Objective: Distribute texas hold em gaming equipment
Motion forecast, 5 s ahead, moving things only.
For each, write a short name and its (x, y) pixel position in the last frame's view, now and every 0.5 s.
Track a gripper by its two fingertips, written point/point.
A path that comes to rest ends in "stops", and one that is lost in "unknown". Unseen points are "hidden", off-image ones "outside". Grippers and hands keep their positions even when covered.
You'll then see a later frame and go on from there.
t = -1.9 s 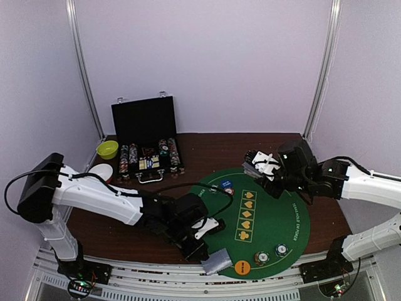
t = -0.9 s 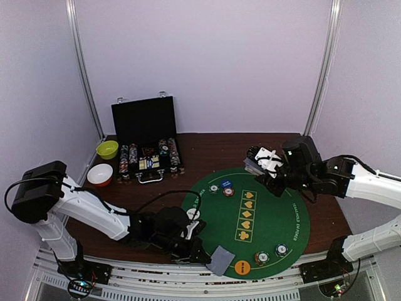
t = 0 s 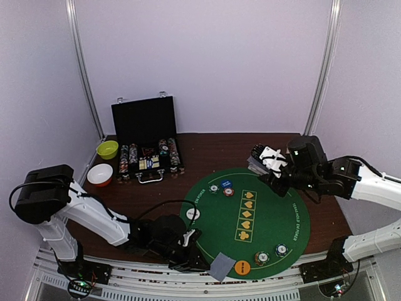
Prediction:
blue-backed playing card: (258, 164) (257, 166) (247, 165) (227, 175) (218, 177) (212, 179) (210, 182) stops
deck of blue-backed cards: (258, 165) (257, 167) (247, 166) (227, 176) (218, 178) (212, 180) (211, 182) stops
left gripper: (211, 267)/(206, 271) (224, 204)/(222, 208) (219, 166)/(218, 169) (218, 162)/(217, 166) (213, 169)/(211, 174) (210, 171)/(208, 178) (209, 173)/(206, 180) (208, 174)/(205, 181) (207, 174)/(205, 181) (206, 174)/(203, 181) (205, 172)/(202, 178)
right gripper: (254, 152)/(258, 171) (253, 155)/(257, 173) (242, 159)/(246, 173) (220, 171)/(226, 182) (210, 173)/(217, 184) (202, 174)/(211, 186) (199, 175)/(210, 188) stops

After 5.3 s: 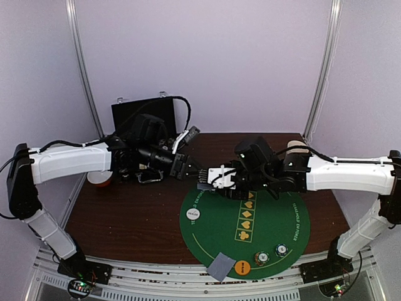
blue-backed playing card: (211, 182) (211, 181) (211, 180) (210, 178) (202, 168) (188, 161) (187, 177) (194, 179) (201, 177) stops
deck of blue-backed cards: (211, 182) (211, 181) (211, 181) (213, 180) (219, 176) (224, 174) (226, 172) stops
left gripper: (204, 170)/(202, 175) (202, 168)/(200, 172) (200, 170)/(199, 172) (200, 172)/(199, 174) (192, 162)/(190, 164) (178, 154)/(177, 156) (182, 168)/(180, 169) (190, 172)/(188, 173) (198, 173)/(195, 174) (205, 164)/(196, 170) (203, 154)/(197, 159)
right gripper: (199, 176)/(212, 187) (199, 175)/(212, 187) (199, 175)/(212, 187) (202, 173)/(214, 185) (208, 170)/(219, 182) (213, 168)/(224, 179) (214, 166)/(226, 178) (214, 166)/(226, 178) (215, 165)/(226, 178) stops

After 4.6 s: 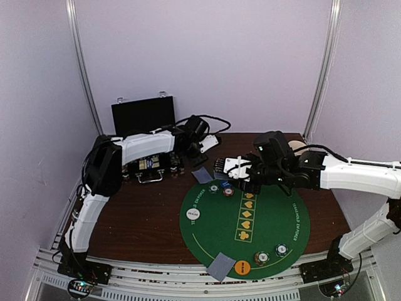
blue-backed playing card: (227, 171) (228, 171) (228, 171) (226, 173) (223, 172) (219, 170) (203, 160) (191, 213) (198, 241) (208, 251) (212, 257)
blue-backed playing card: hidden hidden hidden hidden hidden hidden (227, 169) (229, 167) (232, 173) (234, 176) (234, 177)
deck of blue-backed cards: (227, 172) (228, 171) (228, 172) (226, 174) (226, 173) (226, 173) (226, 170) (229, 167) (232, 173) (234, 177) (234, 177)
left gripper: (207, 159)/(195, 166) (201, 152)/(198, 156) (208, 160)/(207, 163) (214, 166)/(213, 171) (215, 166)/(213, 169) (211, 164)/(210, 167) (192, 154)/(191, 157) (180, 209)/(179, 211) (187, 241)/(187, 243) (198, 251)/(198, 254) (202, 257)/(201, 259)
right gripper: (216, 166)/(227, 178) (217, 164)/(228, 177) (217, 164)/(228, 177) (215, 166)/(226, 179) (214, 166)/(226, 179) (214, 166)/(226, 179) (215, 163)/(226, 176) (218, 158)/(228, 174) (223, 163)/(231, 179) (225, 166)/(233, 182) (225, 167)/(233, 183)

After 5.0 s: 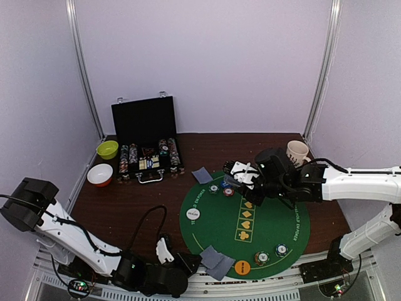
blue-backed playing card: (234, 177) (235, 178) (239, 176) (239, 171) (232, 171) (229, 171) (227, 168) (221, 164) (216, 161) (198, 139) (197, 154)
deck of blue-backed cards: (234, 177) (235, 179) (239, 177) (239, 172) (232, 171) stops
left gripper: (202, 257)/(200, 260) (197, 250)/(195, 261) (193, 204)/(190, 212) (213, 151)/(212, 153) (220, 157)/(218, 162) (221, 164)/(219, 169) (218, 162)/(217, 165) (213, 156)/(212, 159) (208, 150)/(207, 153) (191, 129)/(189, 131) (195, 144)/(192, 146)
right gripper: (225, 167)/(233, 183) (225, 169)/(234, 184) (229, 168)/(237, 183) (230, 164)/(238, 178) (222, 164)/(232, 177) stops

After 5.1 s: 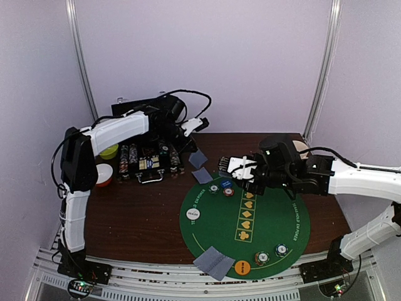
blue-backed playing card: (198, 159) (200, 165) (203, 172) (205, 170) (204, 174) stops
left gripper: (197, 149)/(194, 151) (199, 157)/(197, 158) (203, 163)/(200, 165) (204, 161)/(201, 163) (203, 168)/(199, 170) (204, 171)/(199, 172) (208, 169)/(196, 172) (211, 154)/(197, 160) (216, 156)/(206, 162) (222, 164)/(217, 168) (225, 168)/(223, 172)
right gripper: (220, 164)/(231, 177) (221, 164)/(232, 177) (221, 164)/(232, 177) (221, 164)/(232, 177) (221, 164)/(232, 178) (221, 165)/(232, 178) (221, 166)/(233, 179) (223, 166)/(234, 179) (224, 167)/(235, 180) stops

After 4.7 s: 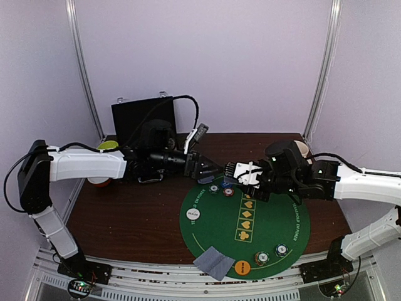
blue-backed spades playing card: (236, 176) (235, 175) (234, 175) (232, 174) (227, 173) (211, 162) (195, 183) (216, 221) (240, 232) (240, 242) (239, 245)
deck of blue-backed cards: (236, 176) (236, 176) (236, 176) (236, 176) (236, 176) (239, 175) (246, 170) (251, 164) stops
left gripper: (224, 168)/(223, 172) (225, 168)/(224, 172) (226, 168)/(224, 172) (226, 169)/(225, 172) (222, 165)/(220, 167) (204, 153)/(203, 156) (191, 176)/(190, 179) (213, 216)/(212, 219) (233, 229)/(232, 232) (233, 243)/(231, 245) (234, 238)/(231, 251)
right gripper: (226, 169)/(236, 182) (226, 169)/(236, 182) (226, 168)/(236, 181) (226, 168)/(236, 181) (226, 168)/(236, 181) (228, 167)/(239, 180) (236, 162)/(246, 175) (242, 156)/(251, 170) stops

